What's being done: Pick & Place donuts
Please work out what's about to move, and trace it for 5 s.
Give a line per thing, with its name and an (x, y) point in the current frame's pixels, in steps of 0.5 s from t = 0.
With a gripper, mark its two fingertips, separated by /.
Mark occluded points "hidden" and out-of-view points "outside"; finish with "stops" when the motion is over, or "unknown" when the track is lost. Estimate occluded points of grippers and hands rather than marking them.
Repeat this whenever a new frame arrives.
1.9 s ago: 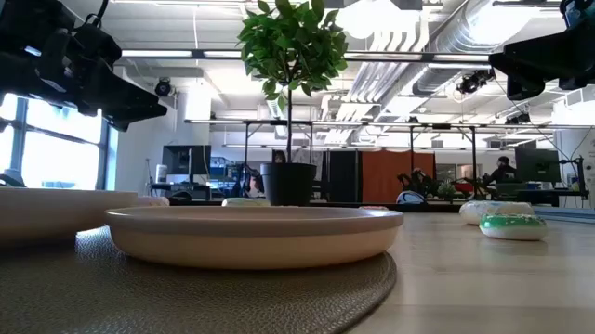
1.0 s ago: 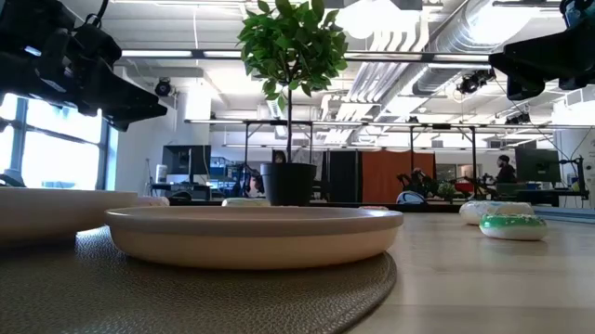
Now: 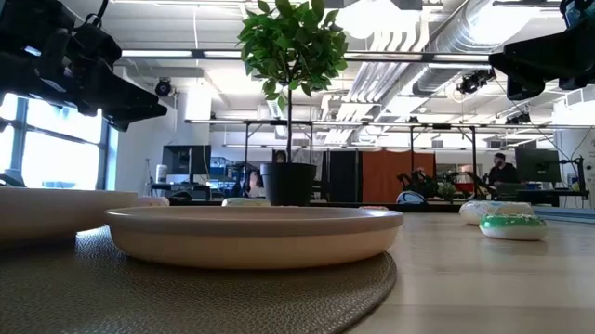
white frosted donut with sprinkles: (496, 213) (496, 213) (496, 213) (496, 213) (496, 213) (496, 213) (493, 213) (479, 208) (385, 152) (305, 139) (270, 157)
robot's left gripper: (166, 110)/(157, 100) (166, 110)/(157, 100) (166, 110)/(157, 100) (167, 106)/(159, 97) (168, 107)/(163, 96) (173, 99)/(173, 88) (173, 98)/(173, 88) (173, 99)/(173, 88) (173, 95)/(170, 81) (183, 92)/(179, 78) (186, 100)/(182, 87)
robot's right gripper: (502, 54)/(488, 61) (502, 54)/(488, 61) (500, 40)/(487, 49) (482, 48)/(475, 57) (449, 65)/(446, 74) (492, 186)/(494, 188) (491, 216)/(493, 213) (490, 216)/(490, 215) (386, 129)/(386, 129) (311, 127)/(311, 127) (281, 128)/(281, 128)

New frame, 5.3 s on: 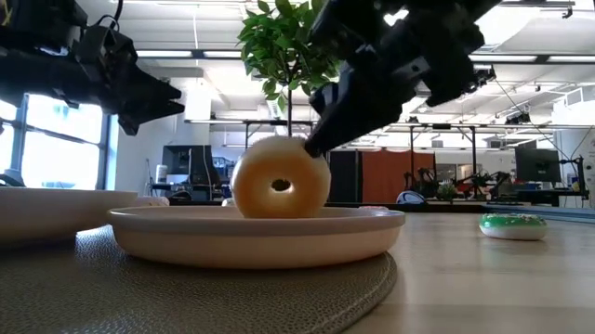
white frosted donut with sprinkles: (281, 183) (288, 197) (290, 210) stops
mint frosted donut: (246, 205) (246, 205) (246, 205) (246, 205) (248, 205) (249, 205) (259, 198) (252, 180) (236, 173) (224, 177) (213, 181)
shallow beige plate: (257, 236) (265, 231) stops
robot's left gripper: (184, 107)/(181, 94) (185, 107)/(183, 94) (182, 124)/(187, 117) (223, 157)/(228, 157) (246, 200)/(255, 203) (248, 211)/(249, 211) (259, 185)/(259, 185) (242, 165)/(242, 165) (221, 143)/(221, 143) (190, 150)/(190, 150) (185, 165)/(174, 166)
robot's right gripper: (307, 162)/(306, 162) (322, 175)/(313, 175) (316, 127)/(309, 125) (341, 143)/(340, 140) (401, 172)/(401, 167) (401, 171)/(401, 165) (401, 169)/(401, 163) (401, 169)/(401, 163) (398, 169)/(399, 163) (389, 168)/(390, 163) (330, 134)/(328, 139)

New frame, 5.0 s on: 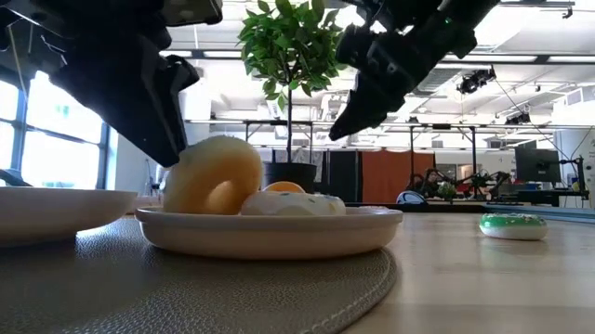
small pink donut: (284, 199) (284, 199) (284, 199) (283, 199) (283, 199) (285, 200) (286, 197) (249, 186) (155, 168) (79, 153) hidden
robot's left gripper: (185, 165)/(174, 166) (201, 107)/(185, 108) (161, 60)/(157, 67) (126, 110)/(129, 117) (140, 123)/(143, 129) (142, 123)/(145, 129) (143, 122)/(145, 128) (146, 119)/(149, 126) (154, 112)/(159, 119) (153, 115)/(157, 122) (147, 120)/(151, 126)
robot's right gripper: (330, 134)/(328, 139) (332, 137)/(330, 142) (330, 136)/(328, 140) (319, 141)/(318, 148) (291, 173)/(290, 182) (281, 174)/(281, 179) (293, 191)/(294, 197) (276, 171)/(276, 171) (188, 89)/(188, 89) (82, 169)/(82, 169) (73, 155)/(82, 159)

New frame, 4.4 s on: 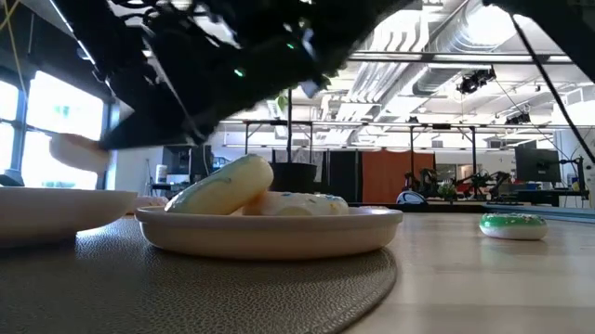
white frosted donut with sprinkles: (296, 211) (296, 211) (296, 211) (296, 211) (296, 211) (296, 211) (296, 211) (296, 211) (287, 209) (274, 207) (276, 208)
lavender frosted donut: (144, 205) (144, 205) (144, 205) (146, 204) (157, 202) (176, 193) (229, 159) (282, 124) (317, 135) (319, 184) (316, 186)
shallow beige plate: (269, 232) (269, 232) (269, 232) (269, 232) (269, 232) (269, 232) (269, 232) (269, 232) (262, 229) (252, 225) (252, 225)
robot's left gripper: (154, 113)/(159, 120) (148, 120)/(152, 126) (147, 134)/(151, 139) (151, 183)/(158, 185) (140, 199)/(147, 201) (190, 171)/(191, 171) (238, 62)/(238, 61) (273, 81)/(273, 81) (301, 138)/(301, 138) (291, 184)/(288, 193) (300, 135)/(299, 144)
robot's right gripper: (93, 146)/(93, 146) (76, 161)/(82, 164) (210, 103)/(211, 104) (374, 91)/(370, 95) (373, 102)/(373, 107) (373, 81)/(373, 86) (373, 79)/(373, 84) (372, 78)/(373, 83) (374, 69)/(372, 76) (370, 41)/(366, 48) (373, 35)/(367, 43)

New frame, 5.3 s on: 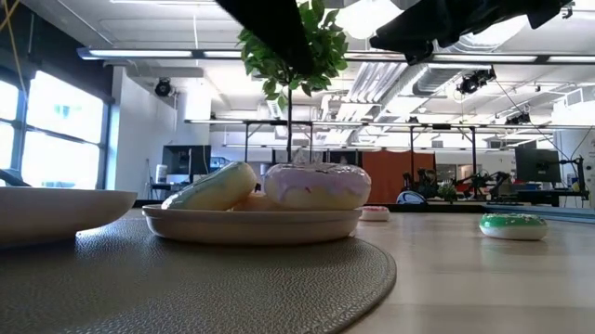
small red sprinkled donut: (373, 213) (373, 213) (373, 213) (371, 213) (360, 214) (351, 214) (351, 214) hidden hidden (139, 92) (37, 176)
robot's left gripper: (306, 74)/(310, 77) (215, 13)/(219, 11) (173, 54)/(177, 53) (168, 103)/(172, 104) (169, 104)/(174, 104) (171, 104)/(176, 104) (179, 101)/(183, 100) (179, 101)/(183, 100) (187, 89)/(195, 90) (189, 88)/(200, 90) (188, 99)/(198, 100)
robot's right gripper: (373, 35)/(367, 44) (376, 85)/(376, 88) (369, 179)/(373, 176) (365, 213)/(367, 210) (316, 156)/(316, 156) (336, 171)/(339, 168) (342, 203)/(346, 202) (333, 209)/(334, 208) (258, 77)/(258, 78) (113, 84)/(114, 84) (42, 153)/(49, 150)

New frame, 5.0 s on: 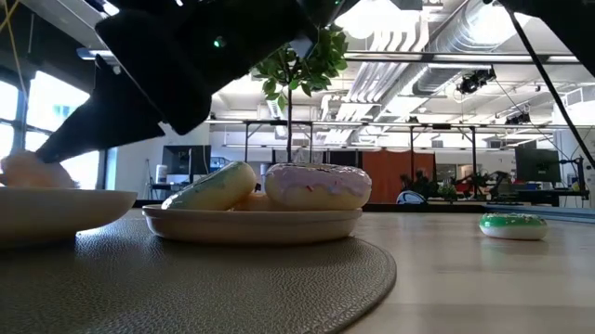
small green sprinkled donut: (513, 226) (513, 226) (513, 226) (514, 225) (520, 218) (486, 175) (310, 65) (193, 54) (104, 81) (94, 125) (90, 130)
robot's left gripper: (188, 99)/(198, 100) (187, 102)/(197, 102) (187, 104)/(196, 104) (201, 100)/(208, 99) (213, 94)/(218, 92) (218, 91)/(224, 88) (219, 90)/(224, 88) (214, 65)/(218, 60) (214, 48)/(218, 40) stops
robot's right gripper: (42, 153)/(49, 150) (111, 112)/(113, 105) (321, 79)/(312, 78) (475, 164)/(458, 157) (547, 236)/(533, 219) (506, 194)/(505, 192) (337, 88)/(336, 88) (133, 48)/(133, 49) (92, 100)/(93, 101) (93, 150)/(102, 151) (83, 148)/(103, 151)

